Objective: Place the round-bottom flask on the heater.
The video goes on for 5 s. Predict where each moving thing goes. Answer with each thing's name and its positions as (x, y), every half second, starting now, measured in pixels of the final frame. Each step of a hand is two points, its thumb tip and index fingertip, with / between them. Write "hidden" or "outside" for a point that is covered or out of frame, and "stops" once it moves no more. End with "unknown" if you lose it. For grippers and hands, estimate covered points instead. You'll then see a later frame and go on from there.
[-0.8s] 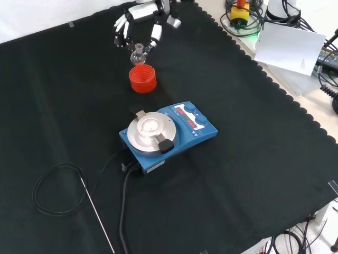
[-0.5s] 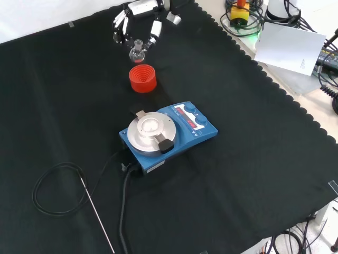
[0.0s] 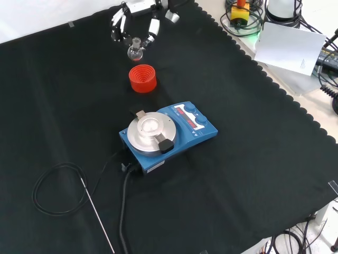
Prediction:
small glass round-bottom flask: (135, 51) (131, 57) (138, 71) (146, 86) (152, 99) (154, 106) (156, 114) (154, 117) (151, 118) (149, 119) (149, 123)
robot hand: (142, 47)/(130, 42) (138, 52)/(125, 48) (146, 66)/(133, 63) (153, 80)/(140, 78) (160, 92)/(146, 92) (162, 100)/(148, 100) (165, 107)/(151, 108) (162, 110)/(148, 112) (159, 110)/(145, 113) (156, 110)/(142, 112) (157, 113)/(138, 120)

